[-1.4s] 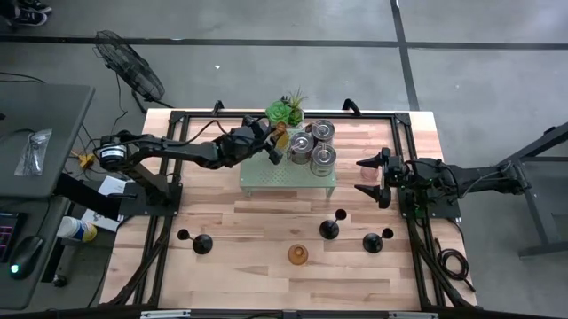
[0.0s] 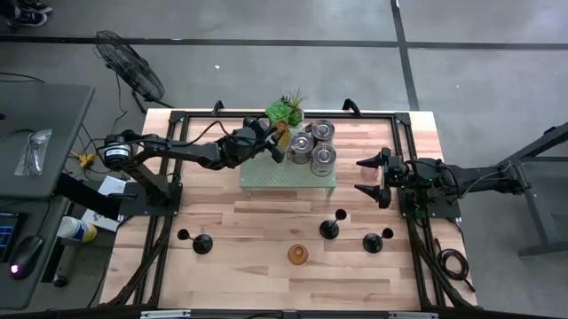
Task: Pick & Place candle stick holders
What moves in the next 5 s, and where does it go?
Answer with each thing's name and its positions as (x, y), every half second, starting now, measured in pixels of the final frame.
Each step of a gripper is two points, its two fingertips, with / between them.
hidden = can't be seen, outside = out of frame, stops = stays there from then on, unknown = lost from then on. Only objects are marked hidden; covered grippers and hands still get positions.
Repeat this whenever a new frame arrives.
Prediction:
robot's left gripper: (280, 127)/(284, 130) (279, 126)/(285, 132) (276, 123)/(286, 134) (265, 140)/(274, 154) (269, 176)/(272, 194) (268, 197)/(268, 216) (274, 200)/(274, 219) (291, 214)/(291, 233) (293, 236)/(290, 253) (293, 244)/(290, 261) (301, 248)/(299, 265)

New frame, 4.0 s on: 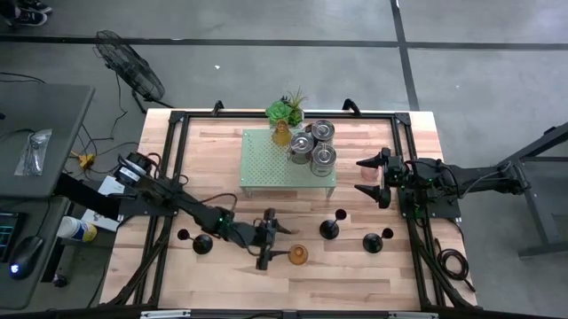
amber glass candlestick holder: (298, 254) (298, 254) (298, 254) (298, 254) (298, 254) (298, 254) (298, 254) (298, 254) (299, 253) (302, 243) (302, 230)
robot's left gripper: (293, 236)/(290, 253) (293, 244)/(290, 261) (301, 248)/(299, 265) (304, 245)/(303, 262) (304, 247)/(303, 260) (304, 247)/(303, 259) (304, 249)/(303, 258) (304, 249)/(303, 257) (305, 249)/(304, 257) (308, 238)/(308, 247) (310, 225)/(310, 233)

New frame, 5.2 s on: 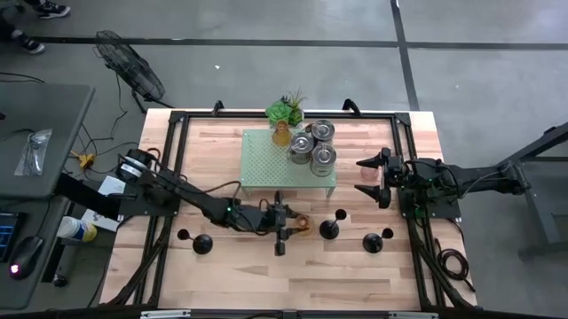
amber glass candlestick holder: (303, 225) (294, 196) (285, 167) (279, 151) stops
robot's left gripper: (309, 218)/(309, 227) (299, 191)/(300, 200) (290, 156)/(293, 163) (282, 144)/(286, 150) (283, 146)/(287, 153) (282, 143)/(286, 150) stops

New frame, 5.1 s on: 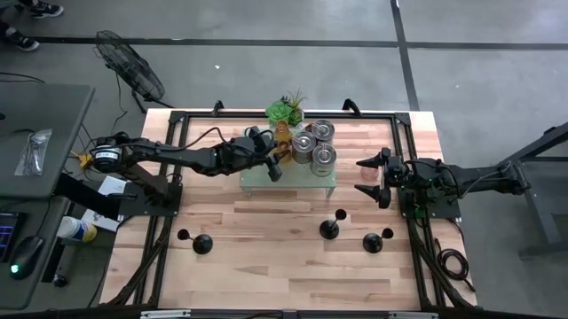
robot's left gripper: (286, 143)/(290, 150) (289, 145)/(292, 152) (286, 142)/(291, 151) (285, 140)/(293, 153) (283, 135)/(290, 153) (263, 140)/(267, 160) (246, 145)/(248, 165) (240, 134)/(246, 153) (230, 126)/(239, 143) stops
robot's right gripper: (354, 185)/(355, 164) (354, 185)/(355, 164) (354, 185)/(355, 164) (354, 185)/(355, 164) (354, 185)/(355, 164) (354, 185)/(355, 164) (354, 185)/(355, 164) (353, 177)/(358, 156) (354, 176)/(358, 157) (357, 160)/(363, 147) (363, 155)/(375, 142)

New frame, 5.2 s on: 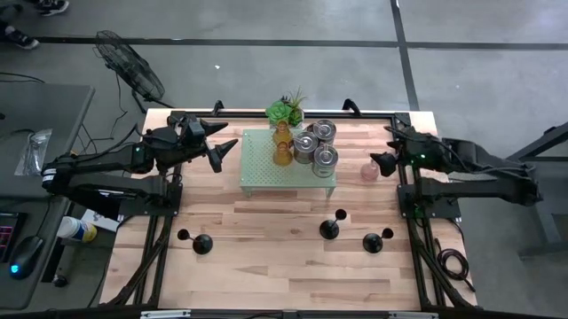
robot's right gripper: (369, 154)/(384, 144) (371, 167)/(388, 159) (368, 170)/(385, 163) (378, 171)/(400, 166) (379, 162)/(400, 159) (376, 162)/(396, 161) (372, 161)/(391, 161) (372, 159)/(389, 160) (376, 159)/(385, 159) (375, 159)/(382, 160) (373, 159)/(379, 159)

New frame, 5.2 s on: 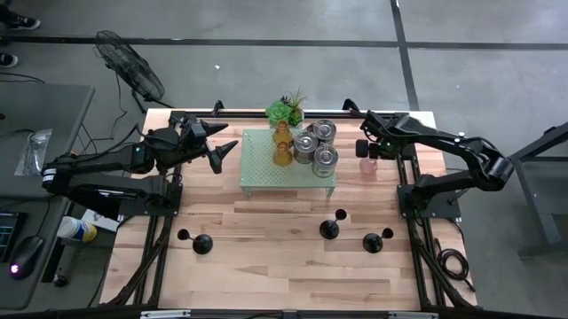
pink glass candlestick holder: (368, 164) (368, 164) (368, 164) (376, 165) (379, 165) (365, 155) (347, 144) (329, 132) (319, 130) (310, 132) (302, 133)
robot's left gripper: (229, 125)/(238, 141) (229, 125)/(238, 141) (229, 125)/(238, 141) (229, 125)/(238, 141) (229, 125)/(238, 141) (233, 129)/(241, 146) (240, 125)/(247, 145) (261, 122)/(266, 144) (289, 120)/(291, 144) (310, 122)/(310, 146) (309, 118)/(311, 140)
robot's right gripper: (373, 158)/(378, 159) (374, 159)/(376, 159) (374, 159)/(375, 159) (381, 161)/(382, 161) (383, 164)/(383, 163) (386, 148)/(386, 148) (378, 133)/(379, 133) (345, 124)/(345, 123) (316, 129)/(317, 129) (314, 128)/(315, 128) (312, 131)/(312, 130)

